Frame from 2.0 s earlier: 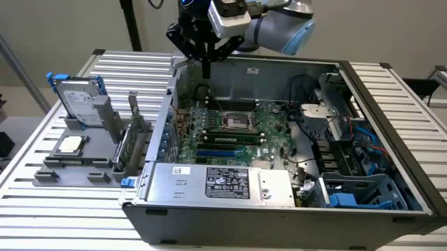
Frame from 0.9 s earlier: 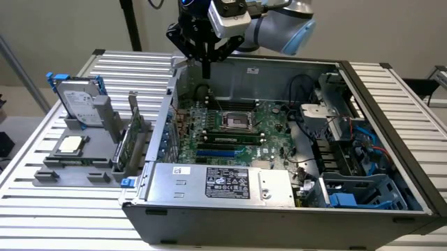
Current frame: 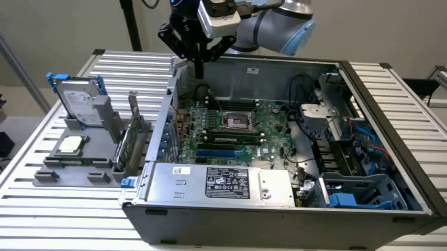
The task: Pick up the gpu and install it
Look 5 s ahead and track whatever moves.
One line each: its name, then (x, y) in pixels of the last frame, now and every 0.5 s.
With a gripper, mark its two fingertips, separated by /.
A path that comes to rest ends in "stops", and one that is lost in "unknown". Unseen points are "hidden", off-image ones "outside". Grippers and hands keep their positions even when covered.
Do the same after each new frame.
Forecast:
gripper: (198, 76)/(198, 76) (186, 77)/(186, 77) (174, 78)/(174, 78) (162, 80)/(162, 80) (150, 82)/(150, 82) (138, 84)/(138, 84) (126, 86)/(126, 86) (117, 88)/(117, 88) stops

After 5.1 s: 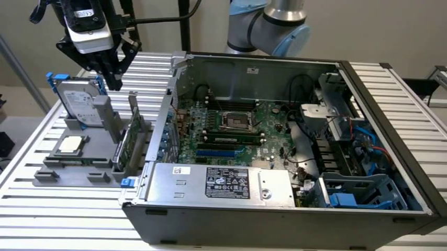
gripper: (118, 88)/(115, 88) (123, 89)/(109, 88) (127, 89)/(104, 88) (127, 94)/(103, 92) (126, 100)/(103, 98) (126, 105)/(103, 103) (126, 109)/(103, 108) (127, 112)/(105, 111) (128, 116)/(106, 114) (130, 119)/(108, 117) (131, 122)/(109, 121)

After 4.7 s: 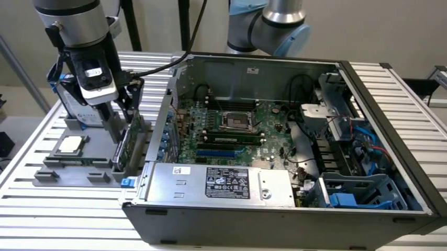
gripper: (130, 120)/(108, 119) (131, 123)/(110, 122) (132, 126)/(111, 125) (132, 129)/(112, 128) (133, 131)/(113, 130) (134, 132)/(114, 130) (134, 133)/(115, 132) (134, 136)/(115, 135) stops

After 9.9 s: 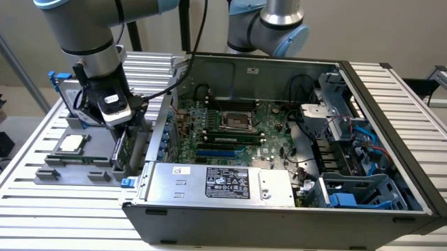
green graphics card: (126, 137) (124, 131) (121, 125) (119, 119) (116, 114) (115, 105) (115, 97) (120, 89) (127, 81) (136, 75) (148, 76)
gripper: (130, 135)/(123, 135) (129, 130)/(121, 130) (126, 123)/(118, 123) (123, 116)/(115, 115) (120, 108)/(112, 107) (118, 99)/(109, 99) (119, 90)/(110, 90) (124, 80)/(114, 80) (131, 71)/(121, 71) (141, 64)/(131, 64) (154, 65)/(143, 64)

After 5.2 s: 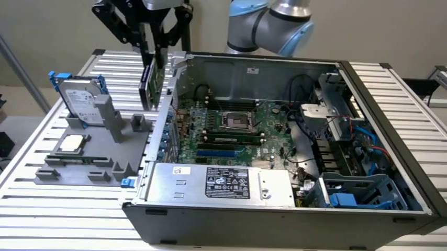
green graphics card: (153, 76) (165, 77) (177, 79) (193, 84) (206, 89) (215, 92) (224, 96) (233, 99) (240, 102) stops
gripper: (159, 65)/(149, 65) (172, 66)/(162, 66) (186, 68)/(175, 68) (199, 72)/(189, 71) (212, 76)/(202, 75) (225, 80)/(215, 79) (236, 84)/(227, 84) (242, 88)/(233, 88) stops

